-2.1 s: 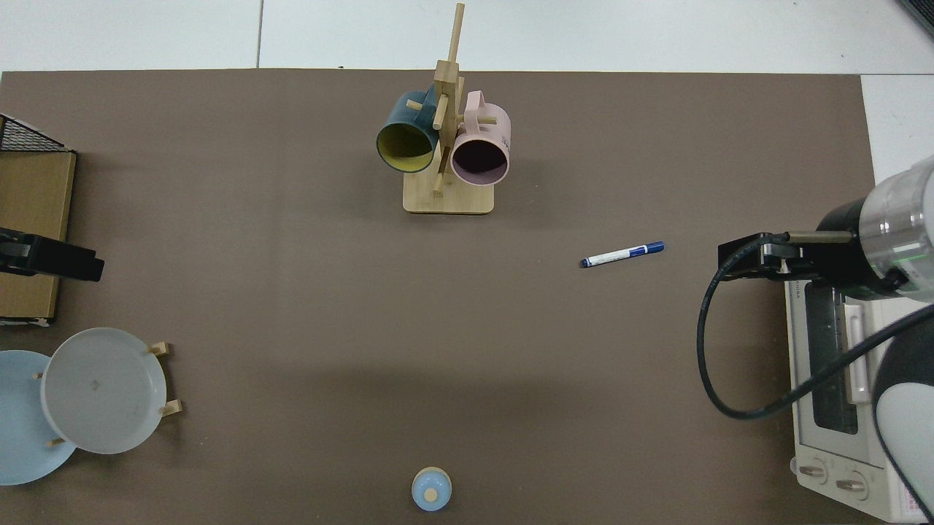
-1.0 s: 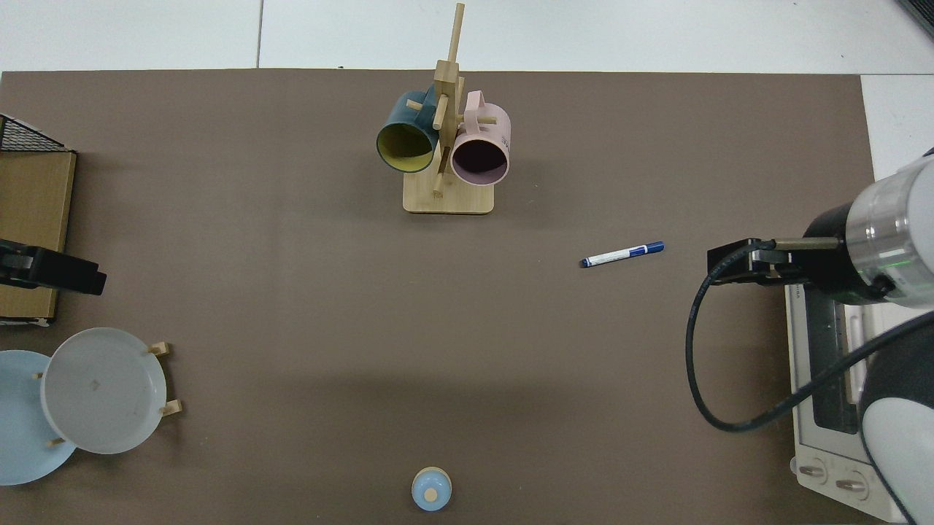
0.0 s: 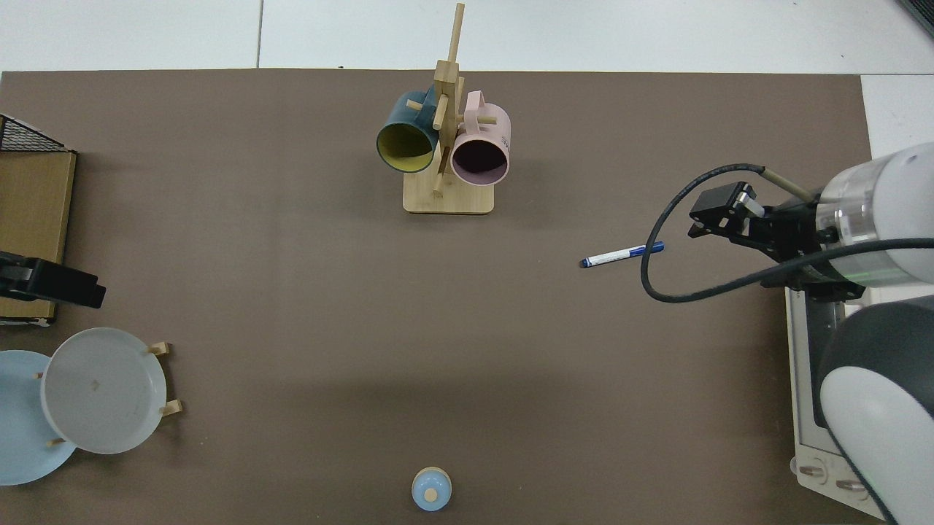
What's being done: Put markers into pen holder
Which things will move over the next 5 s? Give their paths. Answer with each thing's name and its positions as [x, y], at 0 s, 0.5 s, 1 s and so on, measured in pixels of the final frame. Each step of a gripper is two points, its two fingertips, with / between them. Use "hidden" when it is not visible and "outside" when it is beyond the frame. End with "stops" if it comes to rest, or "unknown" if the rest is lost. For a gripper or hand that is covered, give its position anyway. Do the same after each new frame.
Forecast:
white marker with blue cap: [623, 255] [623, 255] [623, 255] [623, 255] [623, 255] [623, 255] [623, 255] [628, 251] [648, 241] [627, 245] [590, 296]
robot's left gripper: [98, 297]/[14, 284] [98, 302]/[14, 289] [94, 303]/[10, 291] [80, 309]/outside [80, 309]/outside [77, 310]/outside [76, 310]/outside [82, 310]/outside [94, 311]/[8, 301] [105, 312]/[20, 297] [115, 311]/[32, 293]
robot's right gripper: [764, 276]/[697, 231] [709, 282]/[672, 222] [678, 264]/[657, 209] [653, 285]/[638, 236] [649, 290]/[635, 243] [643, 280]/[630, 233] [639, 282]/[627, 236] [634, 258]/[631, 249] [659, 244]/[657, 235] [638, 249]/[635, 238] [606, 298]/[602, 285]

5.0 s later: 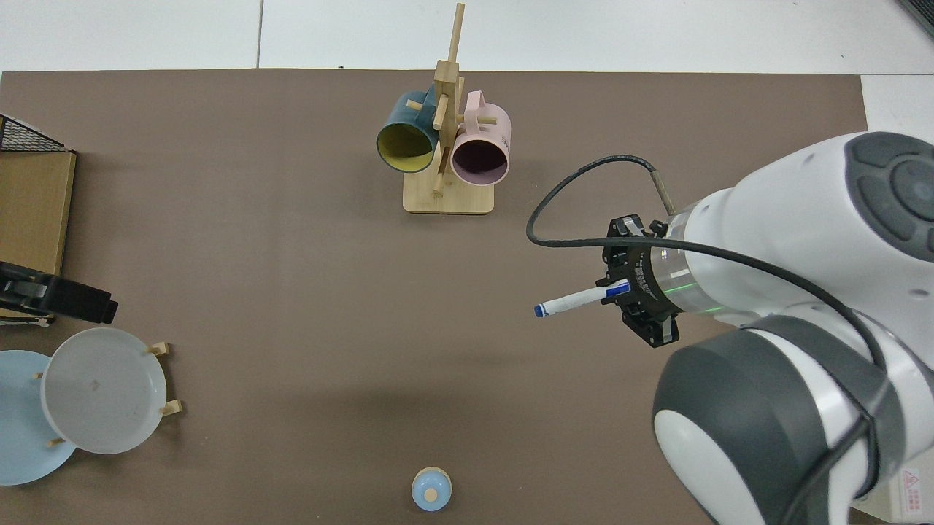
white marker with blue cap: [598, 293] [503, 327] [477, 318] [463, 315] [459, 311] [440, 304] [435, 302] [435, 302] [432, 300] [424, 294] [417, 290]
robot's left gripper: [111, 312]/[28, 295] [229, 298]/[162, 257] [349, 309]/[312, 244] [418, 331]/[395, 274] [427, 322]/[409, 277] [429, 323]/[413, 284] [428, 317]/[419, 295] [428, 314]/[422, 300] [427, 311]/[422, 297] [421, 306]/[415, 291] [407, 298]/[401, 284]
robot's right gripper: [609, 298]/[604, 285] [520, 331]/[516, 317] [487, 328]/[484, 314] [481, 318]/[478, 305] [480, 317]/[477, 305] [450, 313]/[447, 300] [450, 309]/[447, 296] [449, 307]/[447, 294] [460, 308]/[455, 282] [570, 307]/[536, 238] [719, 282]/[650, 244]

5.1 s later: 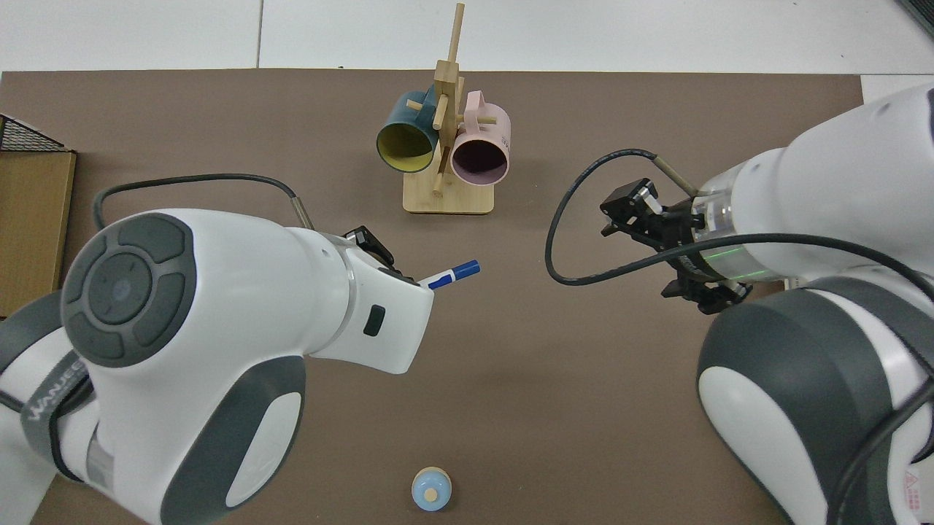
white marker with blue cap: [416, 289] [393, 285] [388, 287] [384, 290] [379, 289] [325, 277] [226, 258] [103, 258] [0, 258] hidden hidden
robot's left gripper: [406, 298]/[400, 284] [389, 297]/[383, 283] [386, 301]/[380, 286] [381, 304]/[375, 290] [371, 299]/[364, 284] [294, 285]/[286, 271] [220, 275]/[210, 262] [79, 280]/[69, 265] outside outside outside
robot's right gripper: [725, 285]/[652, 255] [715, 317]/[630, 310] [717, 324]/[630, 322] [735, 305]/[645, 303] [735, 295]/[646, 295] [772, 284]/[683, 278] [808, 277]/[720, 265] [810, 277]/[723, 264] [809, 277]/[721, 264] [780, 283]/[692, 275] [790, 280]/[702, 271]

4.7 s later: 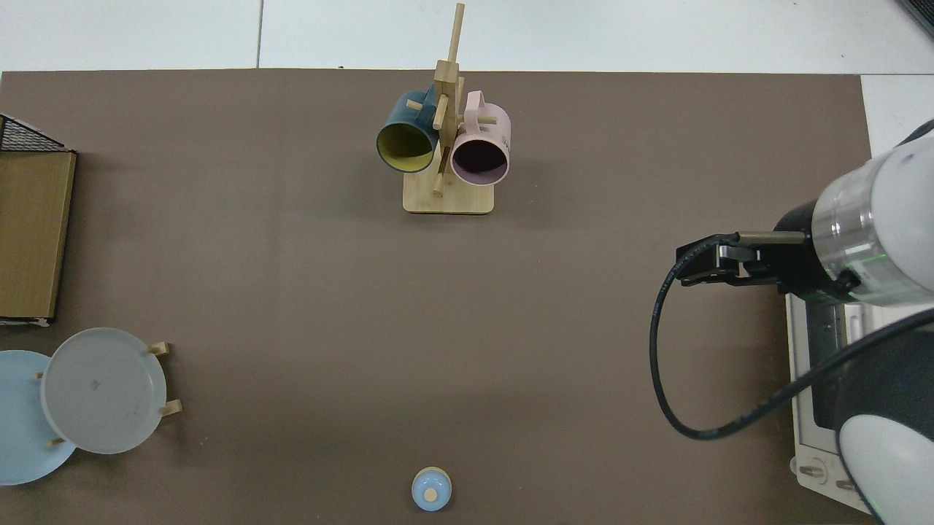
robot's right gripper: [777, 283]/[689, 276] [790, 280]/[702, 271] [791, 280]/[703, 271] [795, 279]/[707, 269] [797, 279]/[709, 268] [783, 282]/[695, 274] [839, 273]/[752, 256] stops

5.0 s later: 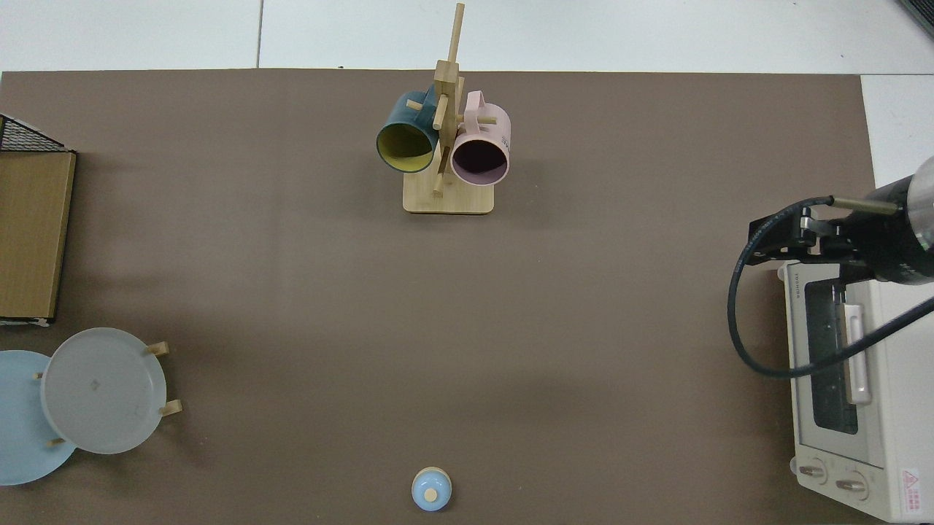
robot's left gripper: outside outside outside [84, 302]/[7, 268] [134, 298]/[53, 279] [120, 289]/[35, 270] [111, 289]/[23, 273] stops
robot's right gripper: [839, 273]/[752, 256] [839, 273]/[752, 256] [839, 273]/[752, 256] [839, 273]/[752, 256] [839, 273]/[752, 256] [839, 273]/[752, 256] [839, 273]/[752, 256] [839, 273]/[752, 256] [839, 273]/[752, 256] [839, 273]/[752, 256] [814, 278]/[726, 266]

